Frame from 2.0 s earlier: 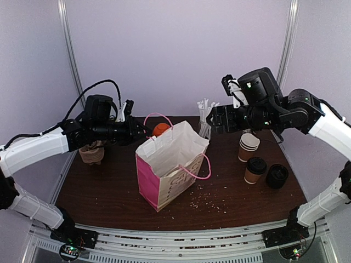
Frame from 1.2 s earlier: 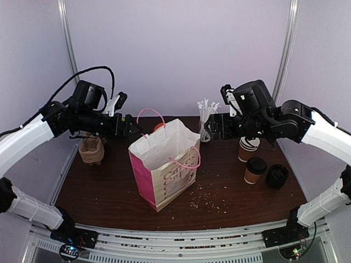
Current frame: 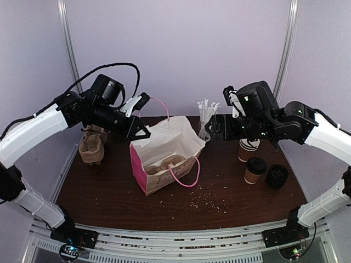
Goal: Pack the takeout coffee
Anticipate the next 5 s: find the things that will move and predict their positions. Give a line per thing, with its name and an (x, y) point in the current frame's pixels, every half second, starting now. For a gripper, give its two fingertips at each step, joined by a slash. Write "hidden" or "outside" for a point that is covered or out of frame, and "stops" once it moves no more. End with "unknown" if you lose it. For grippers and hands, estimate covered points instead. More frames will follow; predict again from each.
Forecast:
pink and cream paper bag: (166, 155) (173, 147) (174, 145) (175, 174) (172, 141) (175, 173) (176, 148) (178, 160) (181, 175) (184, 190) (187, 192)
brown cardboard cup carrier: (165, 169) hidden hidden hidden hidden hidden (177, 163) (175, 168) (179, 175) (182, 181) (184, 182)
robot's left gripper: (149, 136)/(149, 136) (150, 123)/(150, 123) (155, 132)/(155, 132) (151, 158)/(151, 158) (148, 118)/(148, 118) (153, 149)/(153, 149) (158, 134)/(158, 134) (158, 148)/(158, 148) (161, 161)/(161, 161) (167, 171)/(167, 171) (173, 179)/(173, 179)
robot's right gripper: (206, 127)/(229, 126) (214, 122)/(236, 122) (217, 125)/(240, 125) (218, 122)/(240, 122) (218, 122)/(241, 122) (219, 121)/(242, 121) (214, 121)/(233, 117) (230, 122)/(249, 118) (224, 132)/(244, 127) (224, 136)/(244, 131) (225, 137)/(244, 132)

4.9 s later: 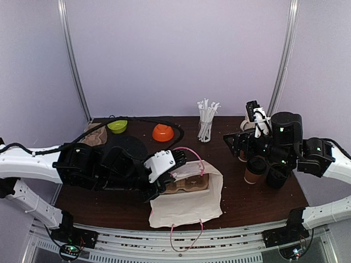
pink and cream paper bag: (186, 195) (189, 170) (183, 162) (173, 166) (168, 166) stops
brown cardboard cup carrier: (184, 182) (189, 176) hidden hidden hidden hidden hidden hidden hidden hidden hidden
robot's left gripper: (173, 179)/(173, 179) (170, 169)/(170, 169) (165, 135)/(165, 135) (155, 147)/(155, 147) (144, 147)/(163, 149) (120, 128)/(138, 134) (113, 125)/(132, 133) (115, 126)/(134, 134) (116, 127)/(135, 136) stops
robot's right gripper: (224, 137)/(244, 132) (224, 136)/(245, 131) (238, 129)/(260, 130) (246, 140)/(268, 142) (247, 147)/(270, 147) (250, 156)/(271, 157) (249, 161)/(270, 162) (249, 162)/(269, 163) (249, 163)/(266, 163) stops

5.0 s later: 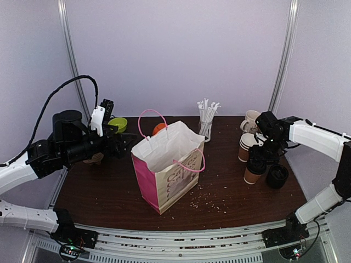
pink and cream paper bag: (167, 166) (167, 166) (167, 166) (167, 166) (167, 166) (167, 166) (167, 166) (168, 164) (170, 158) (177, 163) (182, 171)
brown coffee cup with black lid: (254, 170) (254, 171) (249, 153) (235, 123) (214, 111) (196, 115) (190, 121) (187, 132) (185, 142) (193, 157) (198, 171)
brown cardboard cup carrier: hidden hidden hidden hidden hidden hidden hidden hidden (169, 166) (176, 173) (180, 174)
robot's left gripper: (117, 128)/(136, 137) (116, 128)/(135, 136) (109, 123)/(129, 130) (96, 114)/(117, 118) (121, 124)/(140, 130) (135, 137)/(149, 143) (145, 143)/(150, 145) (151, 144)/(151, 144) (156, 139)/(156, 139) (164, 145)/(164, 145) (175, 155)/(175, 155)
robot's right gripper: (249, 164)/(264, 164) (250, 163)/(265, 164) (242, 148)/(257, 149) (239, 109)/(254, 112) (217, 102)/(232, 105) (194, 108)/(210, 109) (190, 112)/(206, 112) (186, 123)/(202, 121) (184, 137)/(200, 133) (193, 154)/(209, 149) (198, 170)/(214, 163)

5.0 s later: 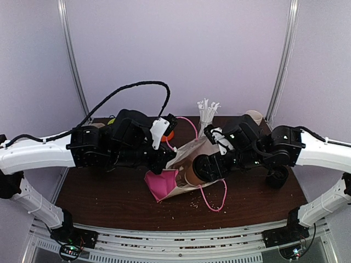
pink and cream paper bag: (182, 170) (184, 174) (186, 178) (186, 178) (184, 178) (180, 180) (176, 181) (174, 179) (172, 177) (178, 177) (179, 175)
brown coffee cup with black lid: (198, 170) (200, 171) (202, 170) (200, 168) (195, 167) (190, 168) (184, 169) (179, 169) (173, 168) (177, 168) (176, 169)
robot's left gripper: (174, 155)/(174, 155) (179, 159)/(179, 159) (183, 165)/(183, 165) (183, 166)/(183, 166) (182, 164)/(182, 164) (179, 164)/(179, 164) (168, 155)/(180, 162) (146, 148)/(161, 156) (122, 151)/(137, 150) (132, 168)/(144, 167) (146, 175)/(156, 174)
robot's right gripper: (199, 170)/(214, 163) (196, 180)/(211, 171) (204, 173)/(219, 165) (199, 169)/(215, 163) (192, 169)/(208, 163) (185, 167)/(201, 162) (181, 172)/(198, 166) (178, 170)/(194, 164) (172, 168)/(188, 164) (173, 164)/(189, 162) (169, 165)/(184, 163)

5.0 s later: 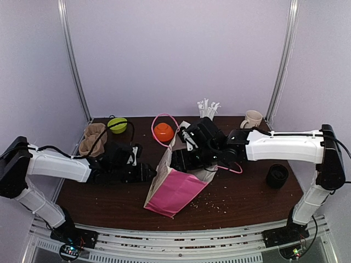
pink and cream paper bag: (179, 175) (173, 174) (169, 173) (167, 173) (167, 173) (167, 173) (167, 173) (167, 173) (168, 173) (172, 173) (176, 174)
brown coffee cup with black lid: (176, 169) (172, 169) (168, 169) (166, 169) (165, 169) (165, 169) (165, 169) (166, 169) (167, 169) (172, 169) (178, 169)
robot's left gripper: (146, 175)/(156, 174) (145, 179)/(155, 178) (143, 180)/(153, 179) (143, 180)/(153, 179) (142, 180)/(152, 179) (141, 180)/(151, 179) (140, 180)/(151, 179) (140, 180)/(150, 179) (140, 178)/(150, 178) stops
robot's right gripper: (169, 165)/(184, 163) (164, 167)/(179, 165) (159, 169)/(175, 166) (158, 170)/(174, 166) (157, 170)/(173, 167) (156, 172)/(172, 168) (156, 173)/(171, 169) (155, 172)/(171, 168) (154, 171)/(175, 166) (156, 170)/(179, 165) (159, 165)/(183, 160)

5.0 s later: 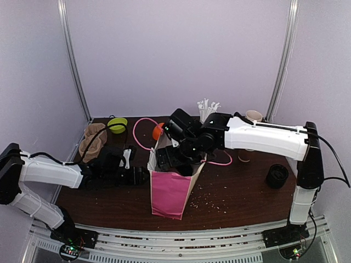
pink and cream paper bag: (176, 174) (178, 173) (177, 172) (173, 171) (173, 171) (173, 171) (173, 171) (173, 172) (175, 169) (178, 169) (188, 181)
brown coffee cup with black lid: (178, 169) (179, 169) (180, 169) (179, 169) (179, 169) (179, 169) (181, 170) (184, 170) (185, 167) (188, 167) (196, 176)
brown cardboard cup carrier: hidden hidden hidden hidden hidden hidden hidden hidden hidden (172, 175) (179, 181)
robot's left gripper: (140, 176)/(151, 176) (138, 173)/(151, 173) (134, 171)/(149, 171) (121, 143)/(137, 141) (117, 133)/(131, 132) (141, 155)/(154, 155) (153, 151)/(161, 152) (157, 151)/(157, 151) (158, 146)/(158, 146) (164, 151)/(164, 151) (175, 166)/(175, 166)
robot's right gripper: (159, 165)/(183, 159) (164, 154)/(189, 150) (167, 145)/(193, 141) (186, 114)/(213, 113) (199, 122)/(223, 120) (202, 122)/(225, 121) (203, 125)/(225, 124) (205, 125)/(227, 125) (216, 122)/(238, 123) (214, 132)/(236, 132) (216, 141)/(238, 140)

